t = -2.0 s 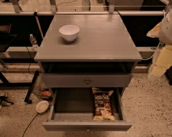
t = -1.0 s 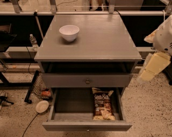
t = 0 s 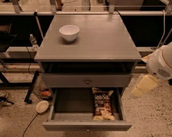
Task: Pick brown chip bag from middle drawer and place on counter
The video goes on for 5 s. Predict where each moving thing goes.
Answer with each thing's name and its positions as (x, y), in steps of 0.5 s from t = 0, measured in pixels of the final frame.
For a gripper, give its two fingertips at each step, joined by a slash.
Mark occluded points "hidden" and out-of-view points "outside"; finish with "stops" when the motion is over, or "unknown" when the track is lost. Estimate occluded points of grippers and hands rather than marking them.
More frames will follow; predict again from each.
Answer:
robot gripper: (132, 96)/(142, 59) (131, 97)/(143, 62) (125, 101)/(138, 72) (116, 107)/(129, 84) (112, 108)/(126, 89) (109, 110)/(122, 92) (104, 111)/(118, 94) (101, 110)/(115, 95) (99, 110)/(112, 97) (97, 111)/(110, 98) (96, 111)/(109, 98)

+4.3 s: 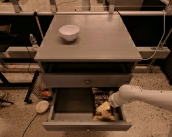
brown chip bag: (103, 104) (103, 104) (103, 104) (103, 104) (103, 104) (103, 104) (105, 104) (107, 103) (107, 103) (109, 103) (113, 104)
robot gripper: (97, 111)/(110, 97) (97, 111)/(110, 98) (96, 111)/(109, 99) (95, 111)/(108, 99) (94, 112)/(108, 98) (97, 110)/(105, 102) (100, 108)/(104, 103) (102, 106)/(105, 102) (103, 105)/(105, 102) (105, 104)/(107, 101) (108, 102)/(110, 99)

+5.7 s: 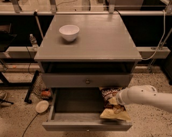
brown chip bag: (114, 103) (117, 102) (121, 100) (124, 98) (127, 95) (128, 93) (133, 86) (135, 76) (134, 69) (132, 60) (128, 49)
robot gripper: (109, 102)/(111, 98) (112, 99)/(115, 96) (116, 97)/(119, 93) (121, 97)/(124, 93) (123, 95)/(127, 90) (125, 93)/(128, 88) (130, 87)/(133, 81) (131, 78)/(134, 72) (130, 70)/(134, 65) (129, 62)/(132, 56) (126, 51)/(129, 46)

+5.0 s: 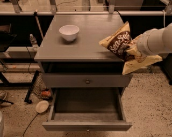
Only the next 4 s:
brown chip bag: (128, 49) (127, 45) (126, 36) (121, 31) (117, 29) (114, 30) (114, 30) (115, 30) (120, 29)
robot gripper: (126, 51)/(129, 46) (126, 48)/(128, 42) (125, 39)/(127, 33) (120, 33)/(123, 27) (117, 31)/(120, 26) (115, 31)/(118, 26) (114, 32)/(117, 26) (114, 34)/(118, 23) (113, 42)/(120, 15)

